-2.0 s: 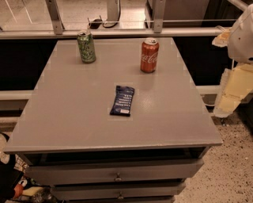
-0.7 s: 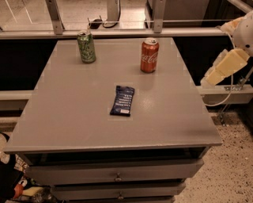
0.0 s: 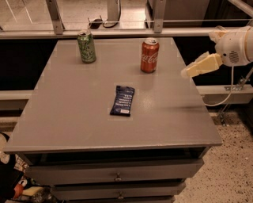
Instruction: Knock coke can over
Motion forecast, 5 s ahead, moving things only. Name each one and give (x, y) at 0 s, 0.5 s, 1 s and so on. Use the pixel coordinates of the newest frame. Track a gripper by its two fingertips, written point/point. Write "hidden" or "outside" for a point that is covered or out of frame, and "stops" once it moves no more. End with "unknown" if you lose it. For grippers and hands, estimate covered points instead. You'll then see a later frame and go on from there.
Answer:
robot gripper: (183, 74)/(210, 34) (172, 70)/(201, 37) (168, 69)/(196, 39) (164, 69)/(192, 39) (157, 69)/(184, 40) (151, 69)/(177, 41) (147, 69)/(172, 42) (142, 69)/(167, 43) (138, 63)/(156, 45) (139, 61)/(149, 47) (139, 59)/(146, 48)

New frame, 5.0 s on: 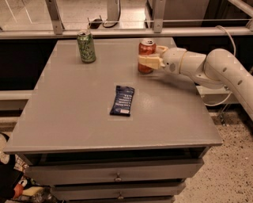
red Coca-Cola can: (147, 56) (147, 56) (153, 53) (159, 51) (161, 49) (162, 50) (161, 53) (161, 55) (156, 59) (152, 61) (151, 61)
robot gripper: (139, 59)/(146, 48) (140, 59)/(147, 48) (145, 57)/(153, 45) (151, 56)/(157, 43) (153, 54)/(158, 42) (153, 56)/(158, 44) (152, 59)/(157, 47) (152, 63)/(156, 51) (149, 66)/(153, 55) (144, 69)/(149, 57) (144, 69)/(148, 57)

